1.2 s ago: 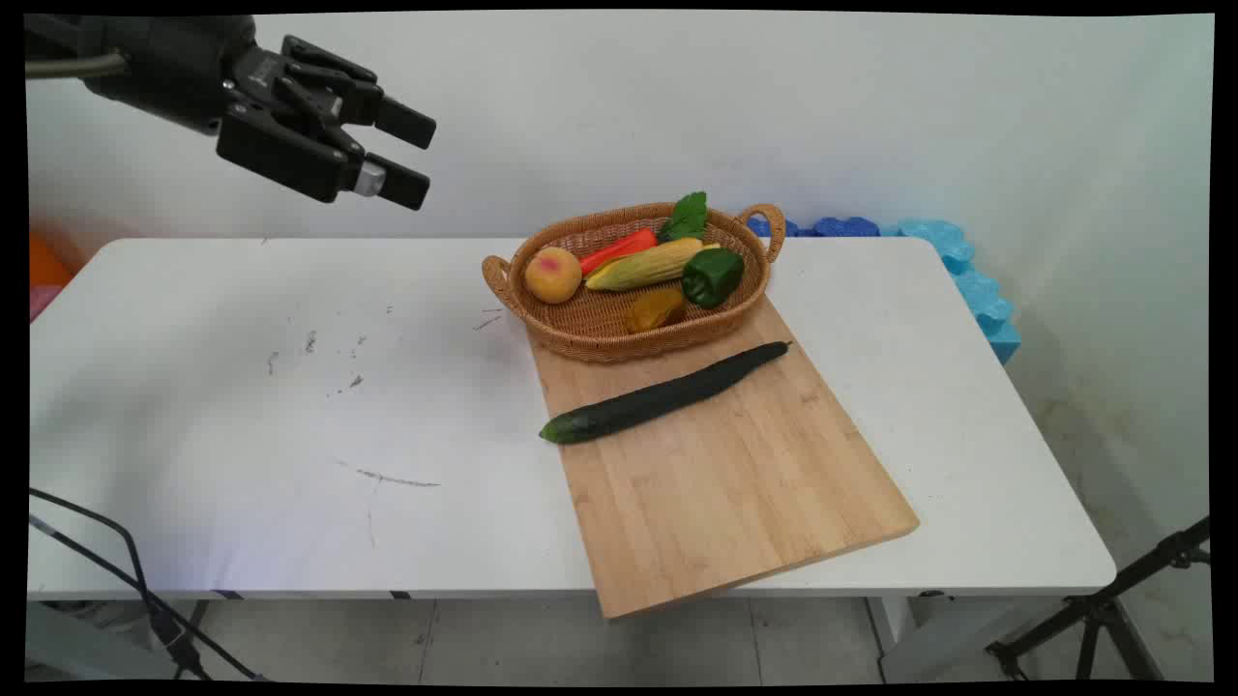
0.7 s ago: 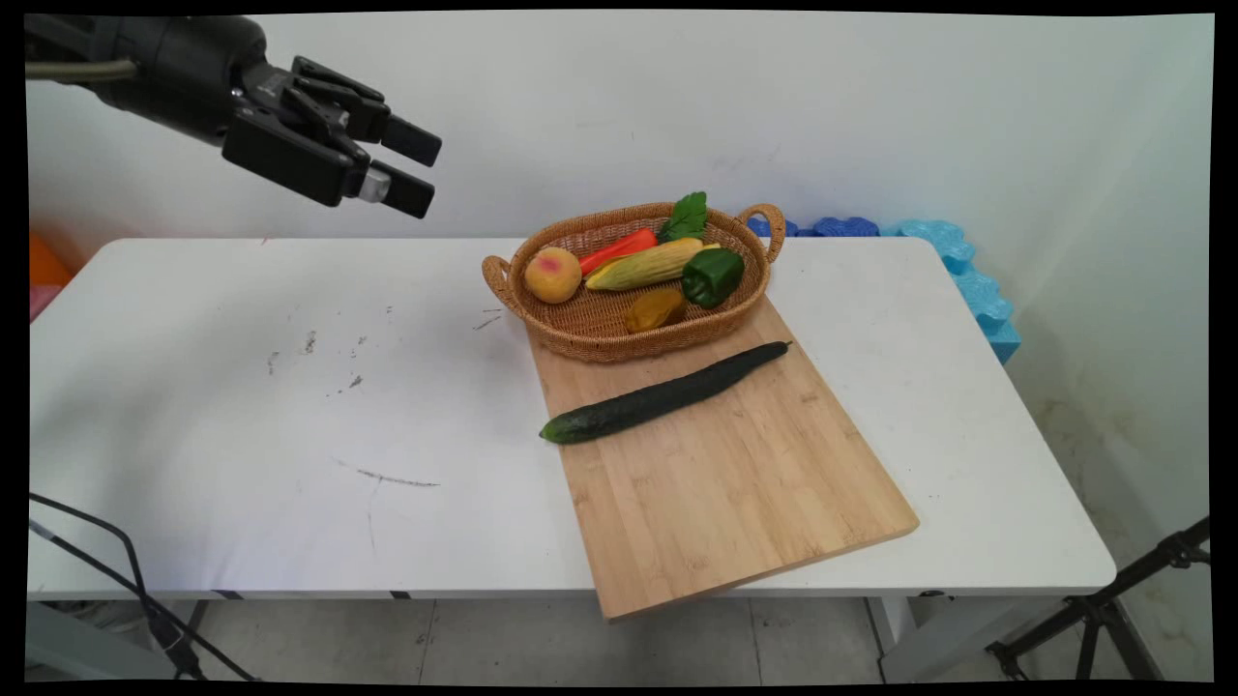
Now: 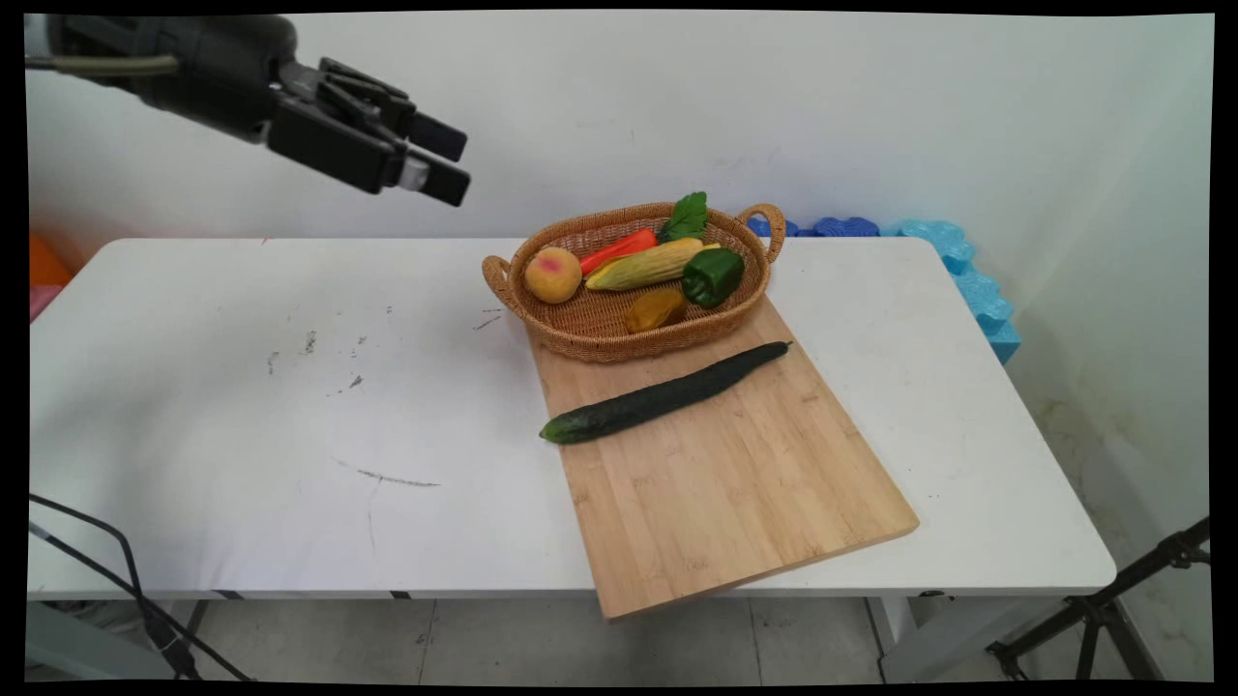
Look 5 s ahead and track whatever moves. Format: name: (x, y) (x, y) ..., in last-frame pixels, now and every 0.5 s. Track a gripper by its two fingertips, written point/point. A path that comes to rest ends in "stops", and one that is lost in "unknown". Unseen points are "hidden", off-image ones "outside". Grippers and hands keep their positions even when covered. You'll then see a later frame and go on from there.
yellow-brown pear: (656, 309) (656, 309) (656, 309) (656, 309) (656, 309) (656, 309) (656, 309) (656, 309) (654, 309) (657, 273) (662, 232)
black robot gripper: (462, 189)/(460, 147) (548, 150)/(528, 121) (607, 159)/(592, 151) (638, 215)/(625, 204) (651, 259)/(639, 248) (668, 282)/(653, 268) (683, 300)/(665, 284) (687, 307)/(667, 291) (683, 309)/(667, 295) (686, 270)/(671, 258) (691, 224)/(675, 215)

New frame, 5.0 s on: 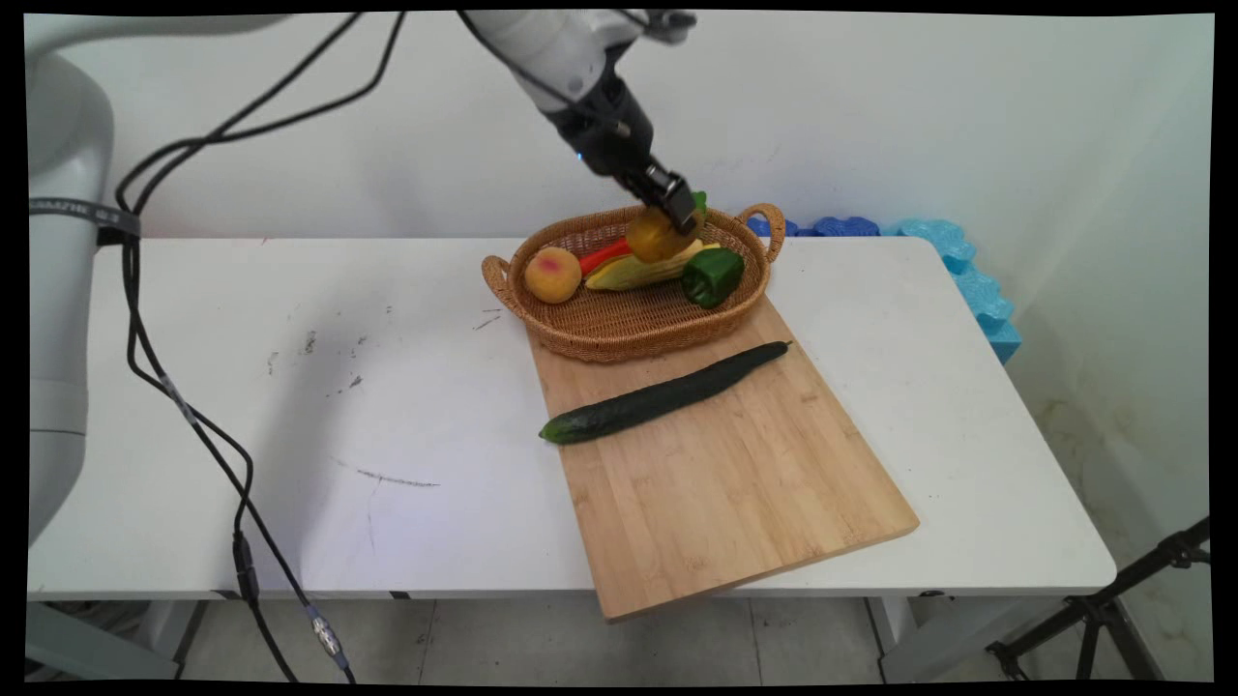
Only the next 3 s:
yellow-brown pear: (662, 232) (717, 247) (772, 263) (782, 338) (775, 406) (770, 436) (766, 447)
black robot gripper: (691, 224)/(675, 215) (750, 239)/(732, 226) (809, 253)/(789, 238) (820, 332)/(799, 315) (811, 403)/(792, 385) (801, 436)/(783, 418) (797, 449)/(780, 429)

